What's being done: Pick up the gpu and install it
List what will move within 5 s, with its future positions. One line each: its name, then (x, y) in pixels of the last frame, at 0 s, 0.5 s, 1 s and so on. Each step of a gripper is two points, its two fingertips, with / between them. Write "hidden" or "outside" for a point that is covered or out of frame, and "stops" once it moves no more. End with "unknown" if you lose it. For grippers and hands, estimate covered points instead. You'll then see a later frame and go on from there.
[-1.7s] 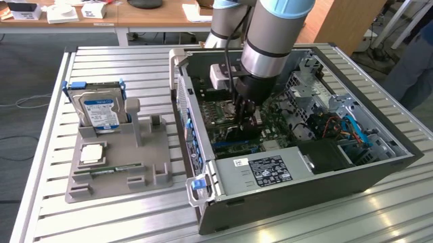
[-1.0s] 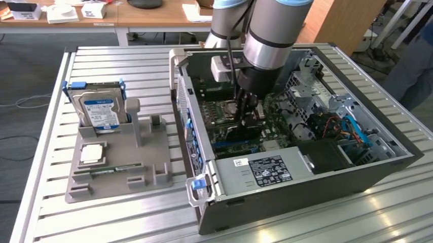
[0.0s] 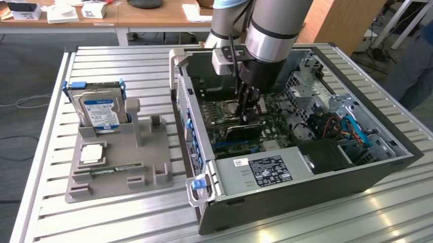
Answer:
gripper: (239, 115)/(242, 123) (239, 115)/(242, 123) (239, 115)/(242, 123) (239, 115)/(242, 123) (240, 118)/(241, 120) (240, 119)/(241, 119) (240, 119)/(241, 119) (237, 119)/(237, 120) (228, 121)/(228, 121) (222, 122)/(222, 122) (222, 122)/(222, 122)

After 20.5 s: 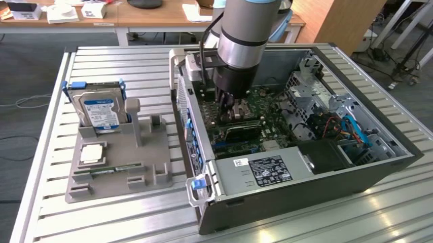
gripper: (221, 122)/(221, 122) (221, 122)/(221, 122) (225, 122)/(225, 122) (229, 121)/(230, 121) (234, 121)/(234, 121) (234, 121)/(235, 121) (234, 122)/(234, 122) stops

